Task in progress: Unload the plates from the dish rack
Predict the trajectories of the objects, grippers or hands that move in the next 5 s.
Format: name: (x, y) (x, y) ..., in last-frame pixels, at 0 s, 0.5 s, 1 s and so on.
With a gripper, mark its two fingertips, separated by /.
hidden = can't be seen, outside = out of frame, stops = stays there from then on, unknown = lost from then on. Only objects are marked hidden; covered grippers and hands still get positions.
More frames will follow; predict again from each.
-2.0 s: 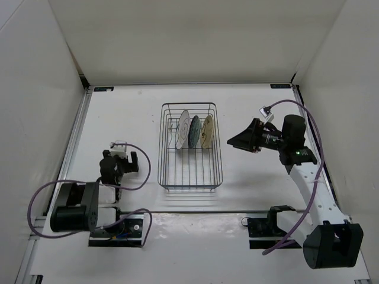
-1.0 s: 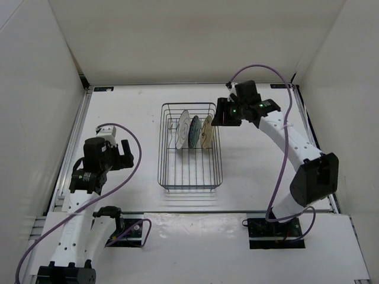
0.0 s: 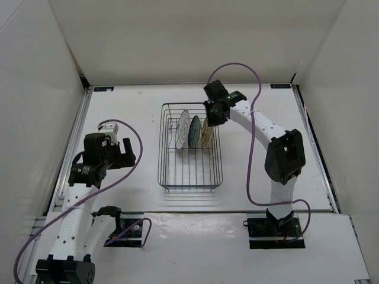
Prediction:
tan plate: (207, 131) (209, 125) (215, 112) (245, 130) (250, 156) (249, 158) stops
blue-green patterned plate: (194, 131) (191, 132) (189, 132) (189, 132) (189, 132) (189, 132) (189, 132) (189, 132) (189, 132) (189, 131) (197, 112)
robot's left gripper: (114, 158)/(134, 157) (114, 158)/(134, 157) (115, 158)/(135, 157) (115, 158)/(135, 157) (116, 159)/(136, 157) (119, 161)/(138, 159) (114, 165)/(134, 161) (116, 166)/(135, 162) stops
robot's right gripper: (210, 125)/(213, 125) (214, 112)/(214, 112) (231, 94)/(231, 94) (264, 126)/(264, 126) (266, 156)/(266, 156) (262, 157)/(272, 165) (232, 114)/(243, 116) (200, 122)/(211, 121) (190, 127)/(198, 126) (193, 126)/(195, 126) (201, 111)/(202, 110)

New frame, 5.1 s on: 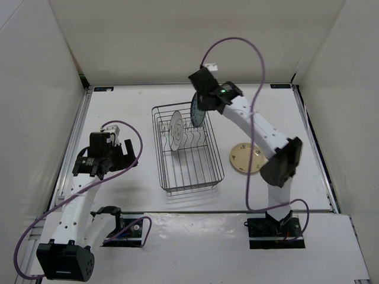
tan plate: (247, 157) (246, 158) (239, 164) hidden hidden hidden hidden hidden hidden hidden hidden
blue-green patterned plate: (198, 109) (252, 130) (243, 160) (239, 163) stops
white plate with dark rim: (176, 131) (176, 131) (176, 131) (176, 131) (176, 131) (176, 131) (177, 130) (179, 128) (183, 123) (185, 111) (207, 83)
robot's right gripper: (206, 105)/(207, 105) (261, 138)/(262, 138) (250, 158)/(255, 162) (254, 148)/(268, 157) (219, 137)/(234, 139) (182, 136)/(199, 130) (173, 121)/(186, 117) (183, 121)/(184, 121) (193, 115)/(193, 115) (195, 105)/(195, 105) (233, 71)/(233, 71)

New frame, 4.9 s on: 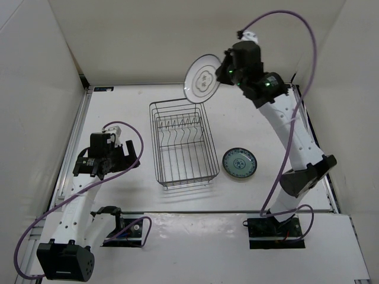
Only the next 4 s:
white plate with dark rim: (203, 79) (230, 105) (235, 122) (233, 127) stops
robot's right gripper: (219, 72)/(219, 72) (259, 115)/(259, 115) (251, 122)/(254, 126) (247, 110)/(254, 115) (208, 126)/(217, 128) (209, 136)/(209, 136) (211, 135)/(211, 135) (207, 115)/(224, 118) (234, 142)/(254, 143)

